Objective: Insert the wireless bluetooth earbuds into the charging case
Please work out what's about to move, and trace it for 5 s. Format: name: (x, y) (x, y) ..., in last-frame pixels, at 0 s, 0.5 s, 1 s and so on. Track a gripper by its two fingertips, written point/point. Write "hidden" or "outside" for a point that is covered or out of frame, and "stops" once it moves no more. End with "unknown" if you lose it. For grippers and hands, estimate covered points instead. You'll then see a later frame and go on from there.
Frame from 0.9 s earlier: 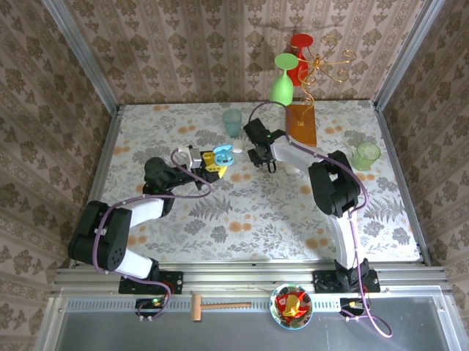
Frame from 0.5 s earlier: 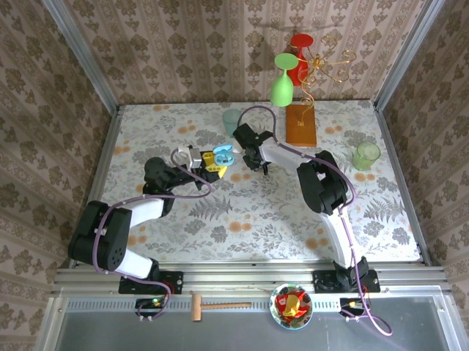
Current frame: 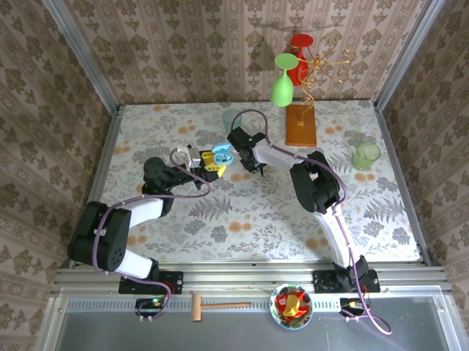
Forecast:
robot's left gripper: (222, 157)/(225, 165) (222, 157)/(225, 165) (222, 157)/(225, 165) (221, 156)/(224, 163) (222, 150)/(226, 157) (225, 151)/(230, 158) (227, 151)/(232, 158) stops
robot's right gripper: (259, 164)/(263, 161) (260, 163)/(264, 160) (261, 163)/(264, 161) (267, 161)/(270, 159) (256, 146)/(258, 146) (226, 147)/(228, 147) (222, 147)/(224, 147) (222, 148)/(224, 147) (223, 149)/(225, 149) (224, 149)/(231, 148) (230, 142)/(242, 138)

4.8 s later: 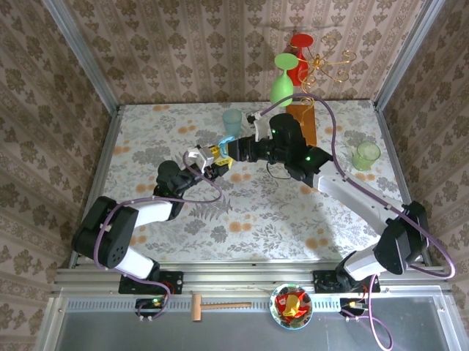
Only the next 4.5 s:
blue earbud charging case: (227, 148) (229, 149) (230, 151) (233, 151) (240, 151) (246, 157) (250, 171) (254, 184) stops
robot's left gripper: (227, 150)/(231, 156) (231, 156)/(234, 163) (229, 153)/(233, 160) (230, 150)/(235, 156) (227, 144)/(236, 158) (222, 158)/(235, 180) (225, 175)/(235, 198) (191, 152)/(213, 168) (153, 164)/(179, 171) (143, 166)/(168, 167)
robot's right gripper: (226, 146)/(236, 143) (231, 137)/(246, 135) (237, 148)/(252, 146) (233, 147)/(237, 154) (234, 147)/(235, 150) (252, 161)/(255, 164) (254, 179)/(259, 183) (271, 158)/(292, 162) (319, 166)/(345, 167) (313, 160)/(338, 160)

